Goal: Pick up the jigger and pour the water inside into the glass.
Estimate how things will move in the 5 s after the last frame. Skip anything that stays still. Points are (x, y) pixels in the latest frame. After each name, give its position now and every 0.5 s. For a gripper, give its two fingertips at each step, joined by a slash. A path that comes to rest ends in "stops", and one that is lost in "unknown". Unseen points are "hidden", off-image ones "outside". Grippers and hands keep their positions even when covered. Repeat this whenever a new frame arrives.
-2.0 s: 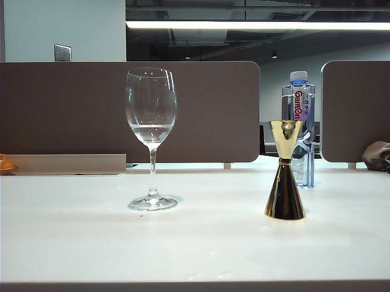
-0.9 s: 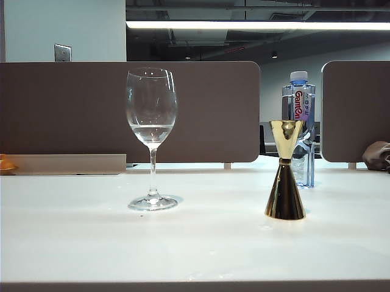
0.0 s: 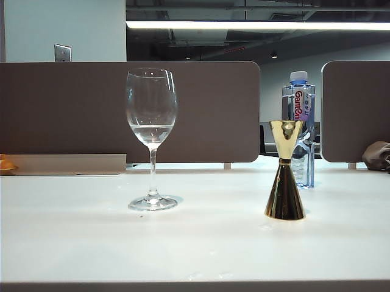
robot's left gripper: outside (33, 23)/(33, 23) (56, 48)/(56, 48) (51, 37)/(51, 37) (41, 60)/(42, 59) stops
robot's right gripper: outside (372, 20)/(374, 22) (345, 75)/(348, 76) (344, 77)/(347, 78) (344, 77)/(347, 78) (344, 77)/(347, 78) (337, 114)/(341, 114) (311, 142)/(318, 142) (295, 160)/(308, 159) (288, 160)/(305, 159) (281, 164)/(299, 162)

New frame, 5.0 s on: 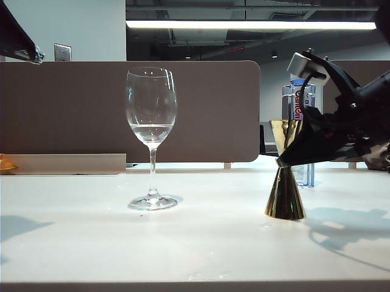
gold metal jigger: (285, 170) (285, 170) (286, 170) (288, 168) (286, 139) (280, 96) (266, 46) (249, 41) (235, 40) (233, 47) (210, 40)
robot's right gripper: (281, 164)/(298, 161) (275, 167)/(293, 165) (272, 166)/(281, 165) (274, 165)/(279, 165) (272, 138)/(277, 138) (265, 96)/(270, 96) (253, 44)/(257, 44) (232, 44)/(236, 45) (220, 42)/(224, 43) (218, 50)/(222, 51) (194, 42)/(199, 42)

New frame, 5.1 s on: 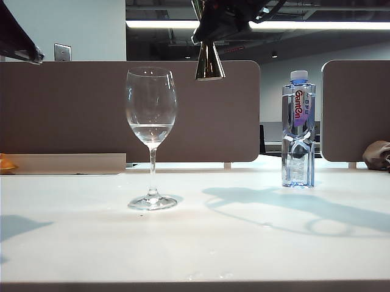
gold metal jigger: (207, 38) (205, 36) (204, 35) (204, 36) (204, 36) (204, 36) (204, 36) (203, 37) (195, 37) (195, 37) (203, 40)
robot's right gripper: (194, 41)/(199, 42) (191, 38)/(196, 38) (192, 37)/(196, 38) (191, 38)/(196, 39) (191, 38)/(196, 39) (191, 38)/(196, 39) (192, 38)/(196, 39) (189, 39)/(194, 40) (181, 38)/(186, 39) (182, 38)/(186, 39) (192, 43)/(196, 44)

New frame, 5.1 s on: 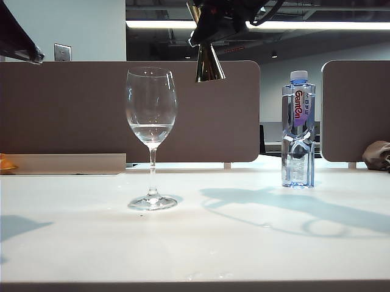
gold metal jigger: (205, 41) (204, 41) (205, 41) (205, 41) (205, 41) (205, 41) (205, 42) (205, 44) (204, 52) (202, 54) (198, 54)
robot's right gripper: (192, 43)/(196, 44) (191, 44)/(195, 43) (191, 44)/(195, 43) (191, 44)/(195, 43) (191, 44)/(195, 43) (191, 44)/(195, 43) (192, 45)/(196, 44) (192, 45)/(196, 45) (191, 56)/(194, 55) (189, 55)/(193, 54) (187, 56)/(190, 54)

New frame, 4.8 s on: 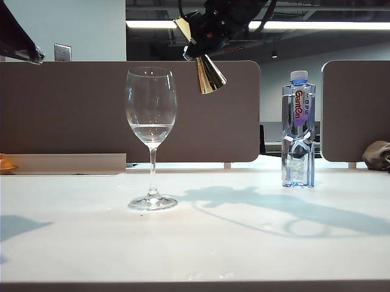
gold metal jigger: (200, 54) (197, 54) (189, 57) (183, 59) (183, 59) (183, 58) (180, 57) (180, 56) stops
robot's right gripper: (187, 56)/(190, 54) (184, 55)/(187, 53) (177, 59)/(180, 56) (171, 62)/(173, 59) (172, 63)/(175, 59) (173, 63)/(175, 59) (171, 63)/(172, 58) (169, 62)/(169, 58) stops

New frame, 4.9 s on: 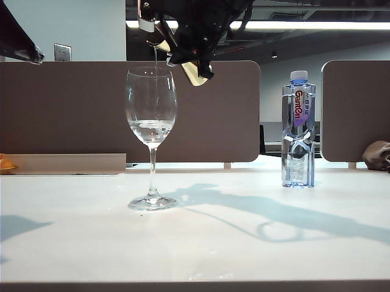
gold metal jigger: (180, 54) (181, 54) (182, 54) (181, 55) (181, 58) (181, 64) (182, 64) (182, 64) (183, 65) (210, 51) (238, 30)
robot's right gripper: (169, 62)/(169, 57) (169, 62)/(168, 57) (169, 62)/(168, 56) (169, 63)/(169, 57) (170, 66)/(170, 61) (171, 72)/(171, 67) (171, 72)/(171, 67) (171, 72)/(171, 67) (171, 72)/(171, 67) (198, 54)/(201, 51) (226, 35)/(231, 33)

